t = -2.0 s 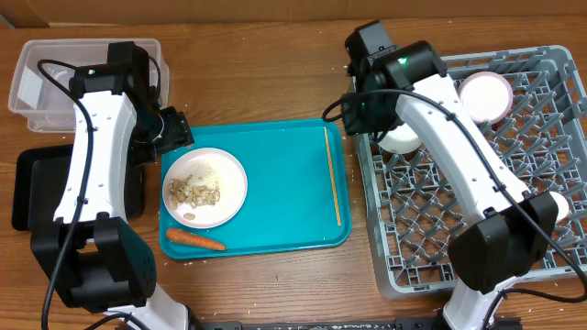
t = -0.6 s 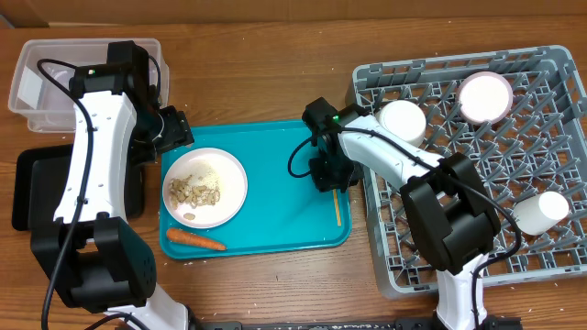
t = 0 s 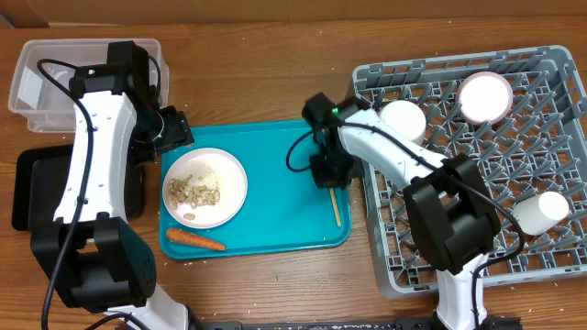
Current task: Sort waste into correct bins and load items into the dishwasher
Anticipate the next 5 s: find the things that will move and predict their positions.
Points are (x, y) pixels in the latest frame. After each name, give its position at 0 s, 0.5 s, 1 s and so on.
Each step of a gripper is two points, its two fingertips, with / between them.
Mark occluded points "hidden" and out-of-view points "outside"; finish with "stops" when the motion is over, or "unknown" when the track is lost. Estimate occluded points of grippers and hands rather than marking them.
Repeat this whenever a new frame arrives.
wooden chopstick: (332, 176) (378, 145) (383, 166) hidden hidden hidden hidden hidden hidden hidden hidden
pale pink plate: (205, 188) (205, 188) (205, 188) (205, 188) (205, 188) (205, 188) (205, 188) (204, 188) (202, 186) (191, 179) (181, 172)
rice and peanut scraps: (194, 190) (194, 190) (194, 190) (194, 190) (194, 190) (194, 190) (194, 190) (194, 190) (191, 188) (180, 181) (168, 173)
robot's left gripper: (157, 159)/(189, 145) (157, 159)/(189, 145) (157, 159)/(189, 145) (158, 161)/(191, 147) (215, 157)/(252, 153) (224, 150)/(259, 148) (234, 179)/(267, 179) (236, 189)/(265, 188) (242, 193)/(248, 193) (237, 195)/(237, 195) (234, 174)/(235, 174)
robot's right gripper: (331, 187)/(332, 187) (380, 151)/(380, 151) (382, 173)/(388, 172) (376, 149)/(393, 147) (458, 121)/(487, 136) (466, 124)/(499, 145) (464, 126)/(497, 147) stops

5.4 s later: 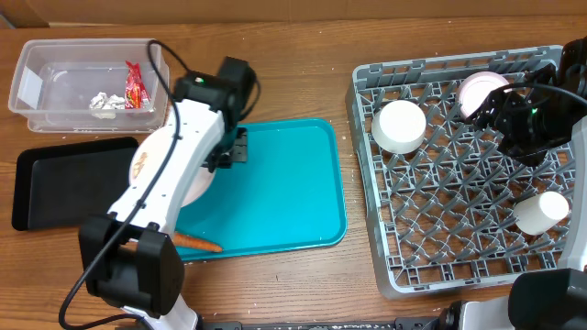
pale pink plate: (172, 166) (117, 171) (105, 167) (97, 150) (98, 141) (113, 145) (128, 149) (246, 153) (265, 169) (260, 169) (260, 169)
rice and peanut scraps: (159, 167) (107, 174) (102, 192) (100, 188) stops
robot's left gripper: (215, 164)/(216, 164) (158, 156)/(158, 156) (131, 148)/(131, 148) (92, 129)/(92, 129) (88, 123)/(88, 123) (88, 127)/(88, 127) (125, 128)/(125, 128) (265, 143)/(267, 143) (284, 161)/(301, 165) (190, 152)/(211, 146) (129, 173)/(167, 151)
robot's right gripper: (463, 127)/(496, 149) (463, 127)/(496, 149) (463, 127)/(496, 148) (466, 128)/(499, 149) (468, 129)/(502, 150) (468, 128)/(502, 149) (468, 128)/(502, 149) (468, 129)/(502, 150) (468, 127)/(502, 148) (401, 106)/(440, 109) (301, 158)/(334, 147)

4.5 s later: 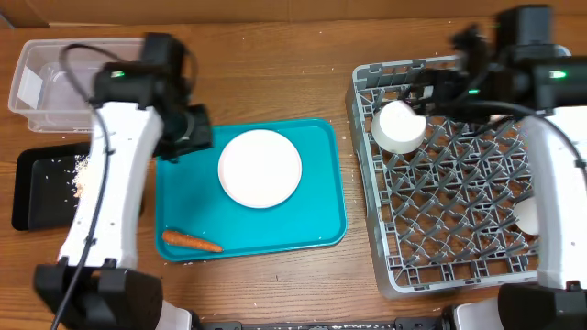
pale pink plate: (260, 169) (260, 169) (260, 169) (267, 174) (279, 167) (401, 58) hidden hidden hidden hidden (537, 113)
robot's left gripper: (190, 152)/(211, 146) (129, 173)/(167, 151) (129, 172)/(167, 150) (129, 172)/(167, 149) (129, 172)/(167, 149) (125, 164)/(166, 140) (123, 149)/(162, 125) (122, 148)/(162, 124) (122, 148)/(162, 125) (121, 149)/(163, 124) (129, 159)/(174, 133)
robot's right gripper: (401, 106)/(440, 109) (301, 158)/(334, 147) (291, 186)/(318, 178) (306, 175)/(310, 174) (320, 158)/(320, 158) (450, 52)/(450, 52) outside outside (532, 136)/(569, 149) (498, 125)/(547, 146) (442, 94)/(485, 112)

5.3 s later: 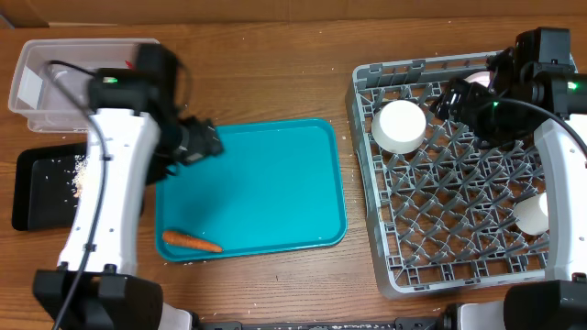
orange carrot: (191, 241) (191, 241) (191, 241) (191, 241) (193, 234) (155, 179) (75, 176) (87, 190) (87, 185) hidden (87, 183)
robot's left gripper: (170, 178)/(217, 157) (181, 229)/(230, 207) (168, 255)/(198, 217) (177, 256)/(201, 221) (184, 237)/(192, 226) (151, 168)/(155, 163) (58, 174)/(61, 168) (72, 194)/(78, 179) (62, 169)/(77, 140) (152, 171)/(194, 150) (156, 227)/(202, 206)
robot's right gripper: (429, 115)/(472, 133) (428, 128)/(473, 143) (428, 128)/(472, 144) (428, 128)/(472, 143) (428, 128)/(473, 143) (431, 128)/(476, 143) (431, 128)/(476, 143) (431, 128)/(476, 143) (431, 115)/(476, 129) (389, 135)/(431, 138) (391, 167)/(435, 167)

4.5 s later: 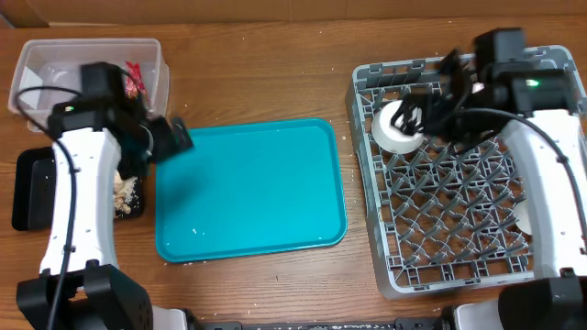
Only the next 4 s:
robot's left gripper: (152, 171)/(194, 150) (156, 227)/(202, 206) (130, 230)/(187, 222) (144, 265)/(198, 255) (144, 265)/(198, 255) (144, 265)/(198, 255) (144, 265)/(198, 255) (157, 210)/(206, 208) (156, 196)/(204, 192)
robot's right gripper: (389, 135)/(431, 138) (391, 167)/(435, 167) (429, 206)/(483, 200) (430, 213)/(483, 208) (444, 247)/(500, 238) (416, 190)/(464, 182) stops

